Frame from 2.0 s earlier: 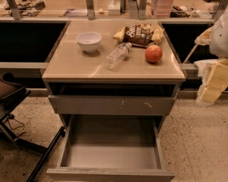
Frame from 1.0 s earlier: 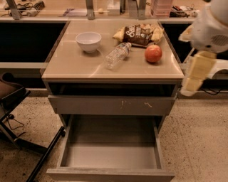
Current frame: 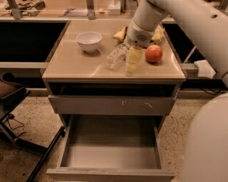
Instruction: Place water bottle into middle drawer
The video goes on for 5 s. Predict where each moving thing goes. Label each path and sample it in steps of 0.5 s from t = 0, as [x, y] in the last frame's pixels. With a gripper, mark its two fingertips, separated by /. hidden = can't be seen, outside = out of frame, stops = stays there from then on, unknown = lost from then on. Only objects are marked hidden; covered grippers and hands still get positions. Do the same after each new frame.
clear plastic water bottle: [118, 56] [118, 56] [118, 56] [118, 56] [118, 56] [118, 56] [118, 56] [119, 55] [120, 52] stops
robot gripper with yellow fingers: [129, 74]/[125, 42] [123, 70]/[119, 39] [119, 67]/[115, 37] [113, 61]/[110, 33] [114, 62]/[111, 34] [119, 66]/[115, 38] [116, 68]/[110, 38] [114, 66]/[110, 40] [111, 63]/[108, 48] stops

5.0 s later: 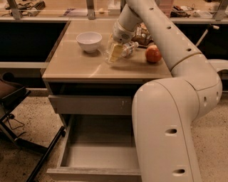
clear plastic water bottle: [121, 52] [118, 35] [115, 18] [121, 5] [126, 4] [143, 20] [172, 52] [179, 65] [175, 84] [164, 105] [156, 120]
robot gripper with yellow fingers: [110, 63]/[108, 49] [106, 49]/[104, 35] [102, 35]/[100, 20] [100, 20]/[99, 6] [100, 20]/[100, 5] [115, 33]/[115, 19] [144, 56]/[144, 43] [151, 68]/[152, 56] [149, 84]/[150, 73] [142, 103]/[144, 93] [136, 116]/[138, 107]

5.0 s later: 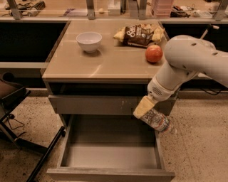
clear plastic water bottle: [156, 120] [155, 127] [145, 138] [133, 146] [127, 154] [131, 154] [137, 153] [141, 154] [141, 154] [142, 154] [144, 154]
robot gripper with yellow fingers: [136, 116]/[138, 107] [136, 122]/[137, 113] [131, 133]/[132, 124] [122, 138]/[123, 131] [119, 145]/[119, 139] [125, 147]/[125, 141] [134, 148]/[134, 140] [139, 149]/[140, 141] [139, 149]/[140, 141] [139, 149]/[140, 141] [140, 149]/[142, 140]

